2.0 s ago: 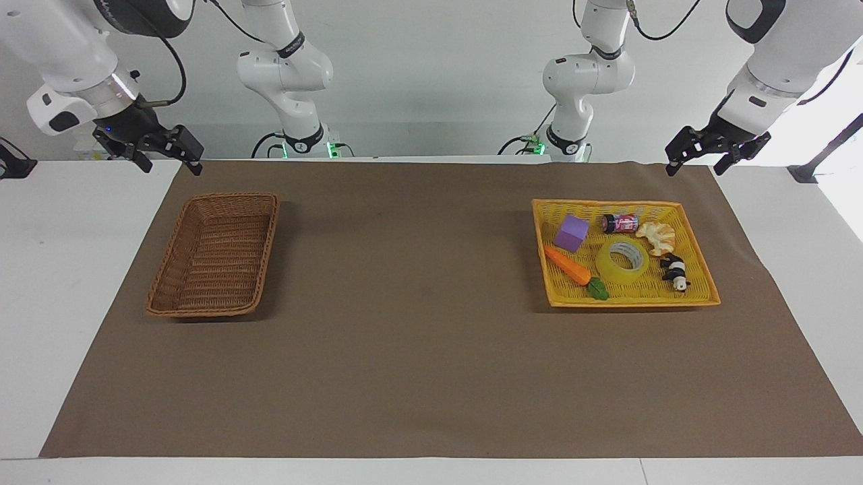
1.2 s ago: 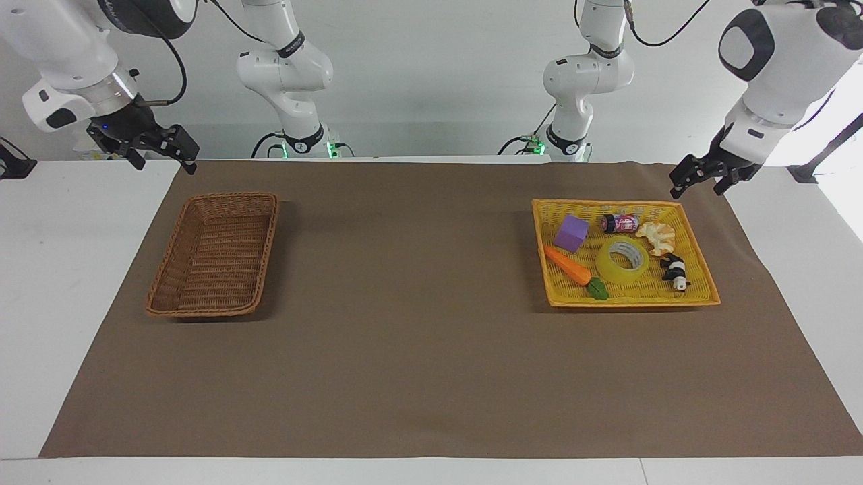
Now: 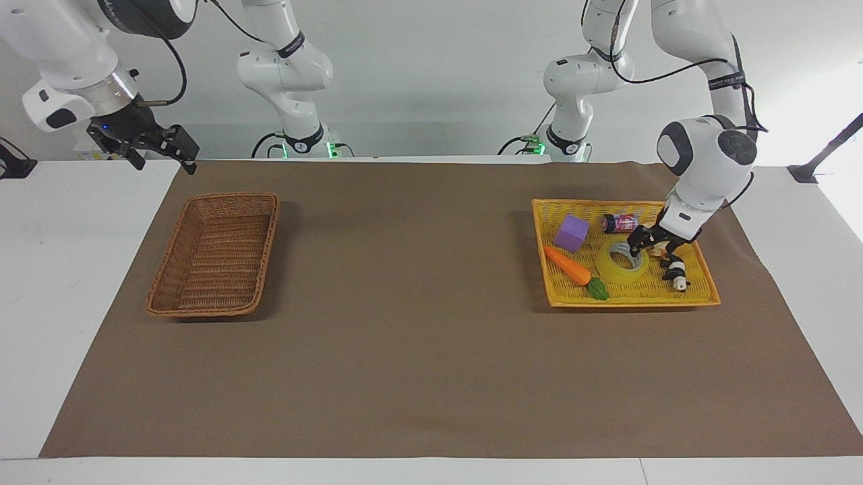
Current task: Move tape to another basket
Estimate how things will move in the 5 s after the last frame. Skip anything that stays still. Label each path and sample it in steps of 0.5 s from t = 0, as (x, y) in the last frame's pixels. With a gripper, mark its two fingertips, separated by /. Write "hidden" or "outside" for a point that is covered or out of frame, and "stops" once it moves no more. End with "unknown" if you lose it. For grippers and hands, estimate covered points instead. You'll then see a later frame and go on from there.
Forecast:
yellow tape roll: (623, 260) (623, 260) (623, 260) (625, 268) (625, 265) (556, 264) (484, 258) (468, 254) stops
robot's left gripper: (634, 255)/(668, 252) (630, 266)/(663, 263) (624, 273)/(652, 271) (633, 275)/(643, 274) (644, 270)/(654, 270) (572, 270)/(581, 269) (488, 261)/(497, 260) (475, 260)/(484, 259) stops
robot's right gripper: (143, 166)/(191, 170) (143, 166)/(191, 170) (143, 166)/(191, 170) (143, 166)/(191, 170) (143, 166)/(191, 170) (143, 166)/(191, 170) (143, 166)/(191, 170) (154, 155)/(201, 159) (251, 185)/(295, 176) (337, 233)/(370, 217) (392, 269)/(416, 249)

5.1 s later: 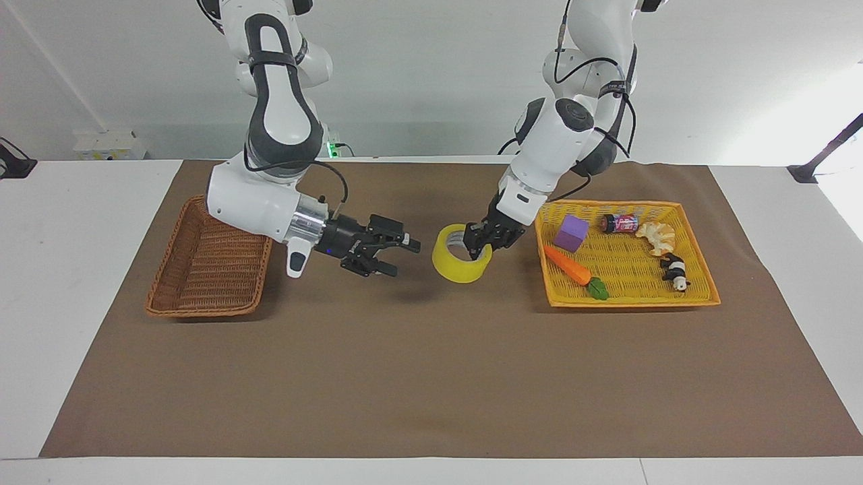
yellow tape roll: (461, 253) (461, 253) (461, 253) (458, 252) (458, 252) (459, 252) (460, 252) (458, 252) (413, 247) (309, 234) (243, 228)
robot's left gripper: (472, 260)/(481, 259) (472, 260)/(482, 259) (471, 259)/(480, 258) (468, 258)/(478, 257) (468, 258)/(478, 257) (468, 258)/(478, 257) (469, 258)/(479, 257) (463, 250)/(485, 248) (532, 229)/(566, 222) (640, 212)/(677, 209) (663, 188)/(702, 186)
robot's right gripper: (397, 271)/(419, 249) (409, 270)/(429, 249) (424, 260)/(444, 239) (427, 258)/(445, 238) (430, 256)/(446, 238) (433, 255)/(447, 239) (436, 254)/(446, 243) (436, 254)/(447, 242) (401, 250)/(411, 238) (279, 236)/(285, 226) (210, 221)/(215, 211)

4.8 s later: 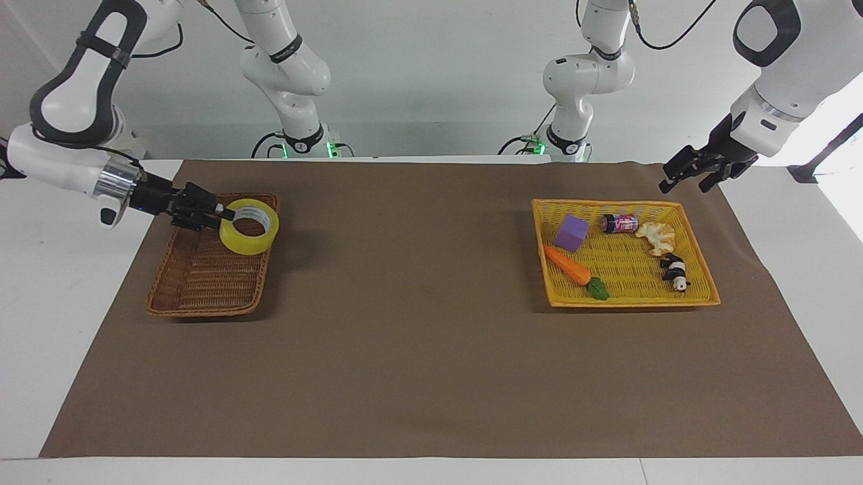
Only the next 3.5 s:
yellow tape roll: (249, 228) (234, 230) (229, 235) (230, 238) (224, 245) stops
robot's left gripper: (665, 190)/(702, 188) (663, 188)/(702, 186) (672, 181)/(714, 178) (676, 174)/(720, 170) stops
robot's right gripper: (228, 227)/(234, 217) (206, 227)/(210, 216) (210, 237)/(216, 226) (210, 238)/(217, 226) (194, 241)/(210, 221) (166, 225)/(197, 202) (158, 182)/(202, 174) (156, 167)/(205, 165)

